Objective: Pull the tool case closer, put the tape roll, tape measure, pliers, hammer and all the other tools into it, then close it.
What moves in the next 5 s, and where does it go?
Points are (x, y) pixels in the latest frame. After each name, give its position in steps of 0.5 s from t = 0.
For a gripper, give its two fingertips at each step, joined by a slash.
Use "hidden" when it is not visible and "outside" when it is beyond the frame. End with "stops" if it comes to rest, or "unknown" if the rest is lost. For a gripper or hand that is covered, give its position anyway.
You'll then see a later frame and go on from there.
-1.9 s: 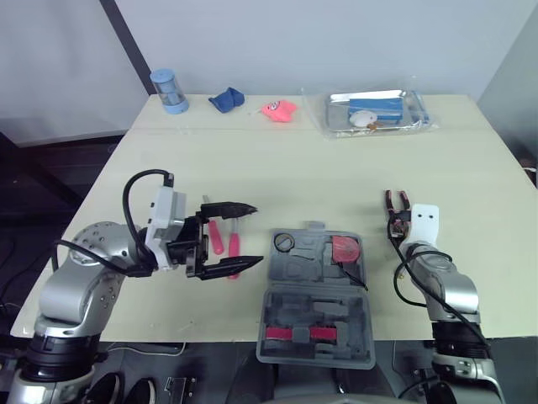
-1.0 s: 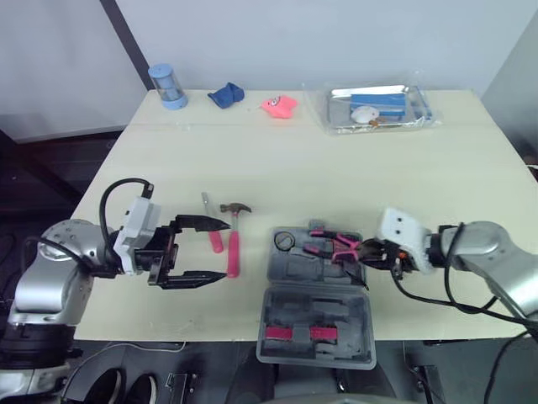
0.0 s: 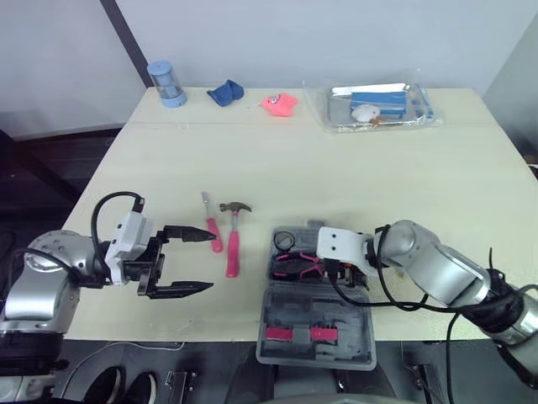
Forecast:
left gripper: (217, 237)/(214, 284) (217, 237)/(214, 285) (223, 234)/(220, 281) (228, 232)/(224, 280) (218, 235)/(220, 277) (199, 240)/(210, 273) (163, 254)/(183, 276) (131, 270)/(156, 286) (169, 271)/(185, 289) (229, 282)/(230, 285) (246, 290)/(247, 293)
right gripper: (325, 271)/(326, 263) (322, 272)/(323, 263) (311, 263)/(311, 256) (304, 264)/(305, 259) (328, 259)/(329, 255) (368, 246)/(370, 242) (429, 261)/(444, 255) (482, 300)/(514, 288) (447, 299)/(470, 281) (383, 288)/(386, 277) (366, 295)/(366, 292)

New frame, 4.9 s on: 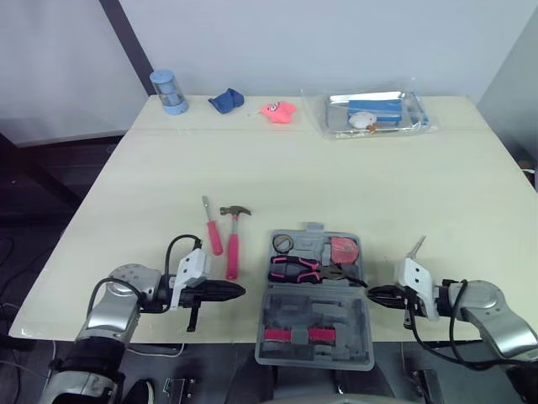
pink and black pliers: (306, 269) (306, 269) (306, 269) (306, 269) (308, 268) (308, 268) (307, 258) (307, 248) (307, 242) stops
grey tool case: (315, 297) (315, 297) (315, 297) (315, 297) (317, 296) (316, 295) (316, 283) (316, 271) (315, 263) (315, 261) (315, 259)
pink-handled hammer: (234, 241) (234, 241) (234, 241) (234, 241) (234, 241) (234, 241) (234, 238) (235, 232) (236, 228) stops
black tape roll: (282, 243) (282, 243) (282, 243) (282, 243) (285, 242) (284, 242) (283, 233) (284, 224) (285, 218) stops
pink tape measure: (344, 249) (344, 249) (344, 249) (344, 249) (345, 248) (345, 247) (342, 237) (342, 228) (342, 222) (340, 220) (339, 218)
left gripper: (245, 290)/(245, 292) (253, 292)/(253, 295) (262, 289)/(262, 291) (271, 285)/(271, 288) (273, 283)/(273, 286) (273, 283)/(273, 285) (274, 273)/(274, 276) (275, 262)/(275, 264) (276, 255)/(276, 257) stops
right gripper: (367, 295)/(367, 292) (362, 294)/(362, 291) (361, 293)/(361, 291) (361, 293)/(361, 290) (359, 291)/(359, 288) (357, 290)/(357, 287) (355, 277)/(355, 275) (354, 267)/(354, 265) (353, 261)/(354, 258) (352, 258)/(353, 255) (352, 255)/(353, 252)

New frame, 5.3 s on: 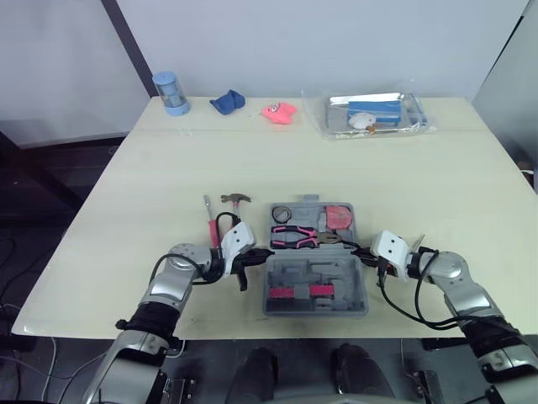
left gripper: (274, 252)/(274, 254) (270, 254)/(270, 256) (253, 245)/(254, 248) (186, 246)/(194, 251) (125, 264)/(150, 271) (107, 270)/(142, 276) (121, 264)/(155, 271) (142, 257)/(175, 266) (180, 238)/(209, 254) (219, 246)/(229, 290) (224, 244)/(227, 294)
right gripper: (351, 253)/(352, 251) (358, 258)/(359, 256) (386, 249)/(388, 245) (435, 267)/(446, 260) (478, 296)/(507, 286) (497, 316)/(533, 309) (483, 310)/(516, 297) (457, 297)/(485, 277) (437, 285)/(464, 261) (426, 280)/(450, 255) (420, 283)/(425, 247)

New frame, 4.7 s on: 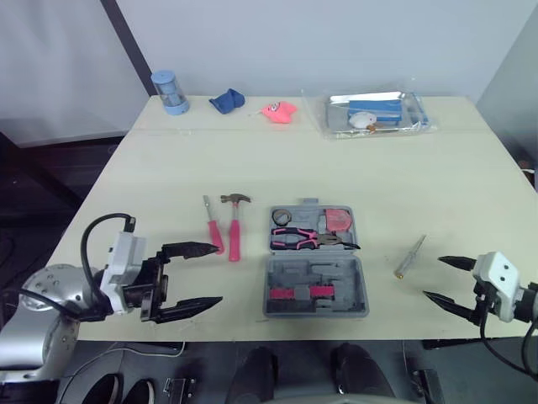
clear tester screwdriver: (409, 258) (409, 258) (409, 258) (409, 258) (409, 258) (409, 258) (410, 258) (410, 268) (410, 279) (406, 275) (403, 272)
left gripper: (219, 248)/(223, 298) (227, 241)/(230, 291) (232, 240)/(234, 290) (234, 241)/(237, 291) (237, 240)/(241, 290) (236, 245)/(240, 294) (234, 246)/(239, 296) (244, 242)/(248, 293) (255, 239)/(256, 291) (255, 240)/(254, 292) (255, 242)/(253, 294)
right gripper: (423, 292)/(437, 258) (419, 276)/(417, 240) (418, 272)/(401, 237) (425, 280)/(406, 245) (420, 274)/(409, 239) (414, 276)/(396, 242) (410, 263)/(403, 252) (407, 269)/(406, 264) (404, 278)/(407, 274) (401, 275)/(404, 271) (397, 272)/(402, 269)

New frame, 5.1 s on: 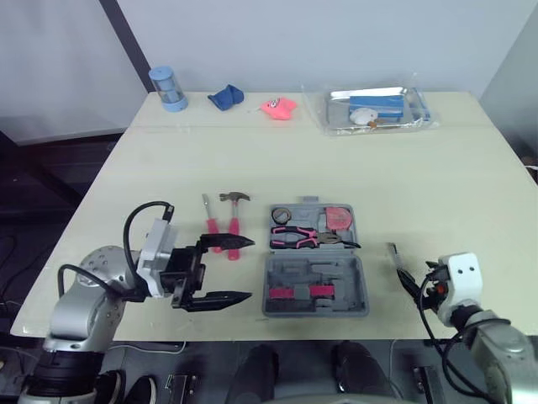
clear tester screwdriver: (402, 271) (403, 269) (403, 267) (373, 263) (341, 261) (323, 262) (304, 263) stops
left gripper: (255, 242)/(252, 295) (253, 241)/(250, 292) (252, 239)/(247, 290) (239, 237)/(237, 285) (228, 236)/(228, 281) (222, 234)/(223, 279) (217, 233)/(219, 277) (219, 237)/(220, 282) (221, 241)/(221, 287) stops
right gripper: (397, 271)/(401, 268) (399, 270)/(403, 267) (400, 270)/(405, 266) (372, 266)/(376, 260) (339, 264)/(342, 257) (318, 265)/(319, 258) (296, 265)/(297, 259) stops

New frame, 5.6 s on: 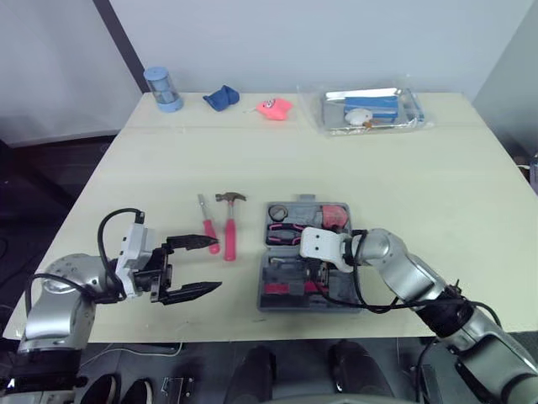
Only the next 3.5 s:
left gripper: (219, 241)/(222, 283) (191, 237)/(206, 268) (162, 253)/(186, 272) (152, 262)/(179, 276) (171, 251)/(200, 259) (204, 227)/(235, 229) (215, 217)/(246, 218) (221, 212)/(250, 213)
right gripper: (301, 262)/(302, 258) (360, 249)/(367, 242) (425, 282)/(440, 270) (437, 297)/(461, 279) (421, 286)/(443, 260) (399, 279)/(416, 245) (392, 269)/(408, 234) (388, 257)/(405, 222)

